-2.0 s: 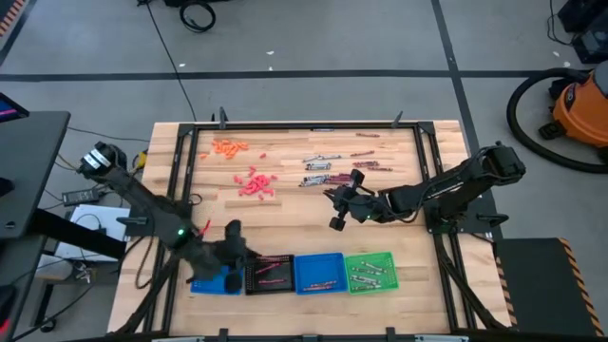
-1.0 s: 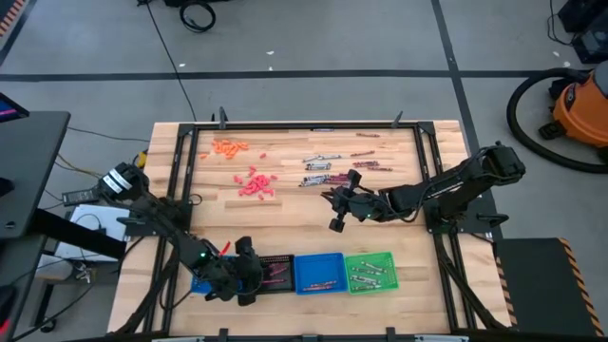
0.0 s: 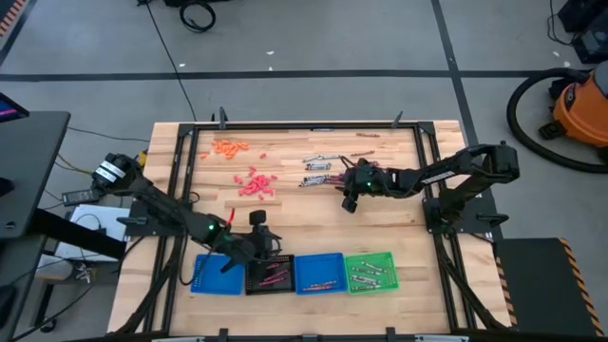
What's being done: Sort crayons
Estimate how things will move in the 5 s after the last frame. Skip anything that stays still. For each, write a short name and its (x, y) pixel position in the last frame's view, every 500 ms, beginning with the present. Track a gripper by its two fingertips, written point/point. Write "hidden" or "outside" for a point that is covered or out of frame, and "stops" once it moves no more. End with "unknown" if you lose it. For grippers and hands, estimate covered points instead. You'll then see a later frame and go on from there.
robot's left gripper: (283, 238)/(283, 249) (284, 232)/(285, 243) (285, 226)/(285, 236) (285, 225)/(285, 235) (285, 225)/(285, 235) (285, 225)/(286, 235) (287, 215)/(288, 225) (291, 208)/(292, 219) stops
robot's right gripper: (336, 187)/(339, 180) (334, 186)/(337, 179) (337, 188)/(339, 185) (337, 189)/(338, 188) (336, 189)/(337, 188) (336, 189)/(337, 187) (337, 187)/(338, 185) (332, 186)/(334, 183) (315, 187)/(317, 180) (313, 190)/(314, 184) (314, 188)/(314, 188)

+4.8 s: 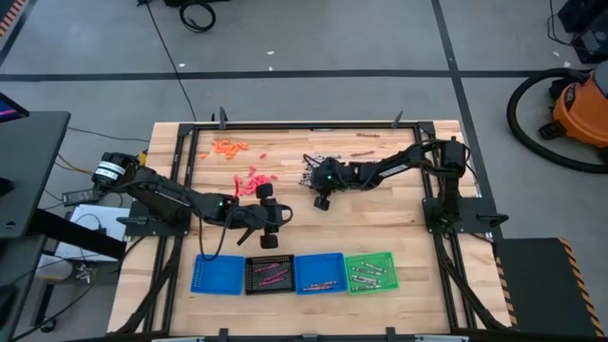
gray crayon: (311, 183) (306, 191) (301, 198) (295, 205) (292, 207) (292, 208) hidden hidden (269, 267) (277, 259) (281, 254)
robot's left gripper: (289, 209)/(290, 219) (284, 208)/(286, 218) (286, 204)/(288, 214) (289, 200)/(292, 214) (292, 201)/(294, 211) (293, 208)/(293, 209) (280, 229)/(280, 231) (267, 264)/(266, 267) (264, 267)/(264, 270) (268, 263)/(268, 266) (279, 254)/(279, 257)
robot's right gripper: (314, 189)/(314, 188) (314, 188)/(314, 188) (307, 196)/(307, 195) (299, 202)/(299, 202) (297, 205)/(297, 204) (295, 206)/(295, 203) (306, 202)/(307, 196) (308, 201)/(309, 196) (308, 202)/(309, 196) (319, 201)/(320, 196) (327, 205)/(328, 200)

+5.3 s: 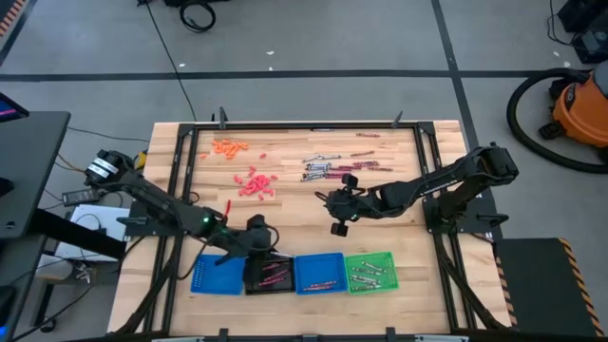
gray crayon: (280, 254) (238, 270) (225, 277) (219, 282) stops
robot's left gripper: (277, 255)/(277, 258) (232, 269)/(231, 272) (219, 265)/(219, 269) (224, 260)/(223, 269) (245, 230)/(244, 239) (264, 206)/(265, 215) (267, 199)/(268, 208) stops
robot's right gripper: (325, 205)/(326, 200) (323, 205)/(324, 200) (321, 203)/(322, 198) (321, 198)/(322, 193) (333, 183)/(334, 178) (362, 173)/(364, 168) (385, 171)/(388, 167) (384, 172)/(386, 168) (382, 172)/(383, 169) (380, 171)/(380, 170) (370, 174)/(370, 174)

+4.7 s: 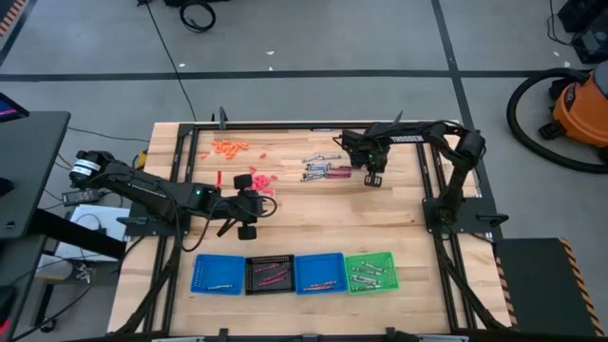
brown crayon: hidden hidden (328, 207) (319, 239) (320, 265) (322, 274) (324, 279) stops
robot's left gripper: (266, 201)/(267, 210) (275, 201)/(276, 211) (280, 205)/(281, 214) (278, 205)/(279, 214) stops
robot's right gripper: (378, 170)/(378, 170) (357, 184)/(357, 184) (337, 205)/(337, 205) (323, 240)/(323, 239) (326, 272)/(326, 272) (331, 275)/(331, 271) (323, 245)/(323, 239) (322, 214)/(323, 208) (323, 195)/(324, 190) (332, 181)/(333, 176) (337, 179)/(339, 175)

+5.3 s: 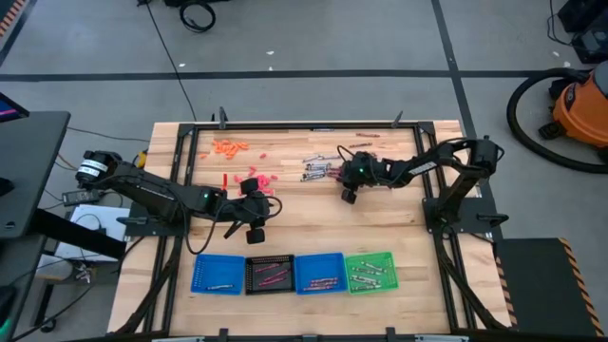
purple crayon: (337, 176) (337, 181) (330, 189) (312, 203) (303, 218) (289, 240) (270, 266) (268, 272) stops
robot's left gripper: (274, 206)/(275, 215) (273, 206)/(274, 215) (274, 206)/(275, 215) (276, 206)/(277, 215) (269, 214)/(270, 223) (260, 209)/(262, 218) (256, 207)/(257, 217) stops
robot's right gripper: (339, 182)/(341, 178) (339, 181)/(339, 181) (331, 187)/(331, 187) (310, 200)/(310, 200) (305, 215)/(305, 215) (295, 237)/(295, 236) (273, 263)/(273, 263) (269, 274)/(269, 273) (269, 277)/(269, 271) (284, 241)/(285, 236) (316, 204)/(318, 199)

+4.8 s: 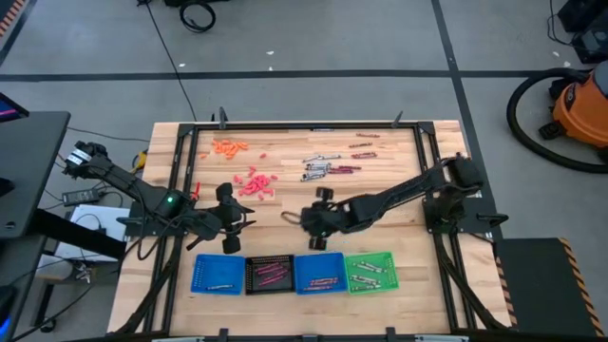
robot's left gripper: (255, 212)/(256, 221) (264, 202)/(266, 211) (290, 187)/(292, 195) (311, 180)/(312, 187) (313, 178)/(315, 186) (313, 174)/(315, 182) (313, 178)/(314, 186) (313, 178)/(313, 186) (315, 185)/(316, 193) (313, 186)/(313, 193) (311, 190)/(311, 191)
robot's right gripper: (305, 218)/(306, 213) (328, 194)/(330, 189) (335, 191)/(338, 187) (328, 187)/(331, 183) (328, 187)/(331, 183) (328, 187)/(330, 183) (327, 188)/(329, 184) stops

